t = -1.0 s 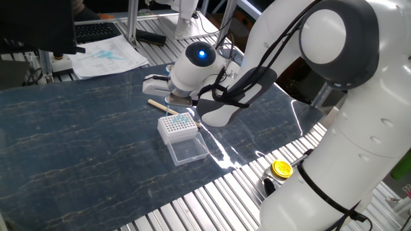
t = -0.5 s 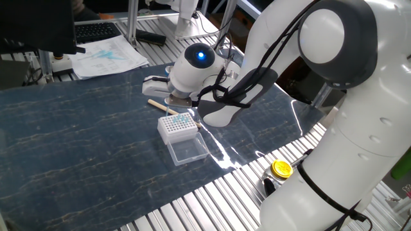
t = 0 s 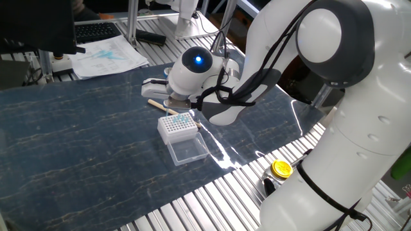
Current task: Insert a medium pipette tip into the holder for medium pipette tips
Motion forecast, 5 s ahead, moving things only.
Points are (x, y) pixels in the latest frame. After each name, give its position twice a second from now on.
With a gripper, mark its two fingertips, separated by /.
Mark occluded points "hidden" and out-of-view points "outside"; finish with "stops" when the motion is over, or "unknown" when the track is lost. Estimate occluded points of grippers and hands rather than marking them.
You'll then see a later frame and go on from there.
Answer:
blue pipette tip: (167, 112) (167, 112) (168, 110) (169, 109) (169, 111) (169, 113) (169, 115) (168, 118) (167, 120) stops

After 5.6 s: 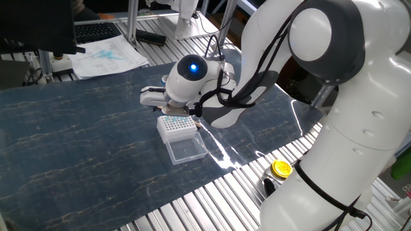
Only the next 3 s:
gripper: (179, 112)/(155, 110) (181, 111)/(157, 111) (185, 108)/(160, 108) (188, 106)/(163, 107) (190, 104)/(165, 106) (193, 103)/(168, 105) (195, 102)/(170, 105)

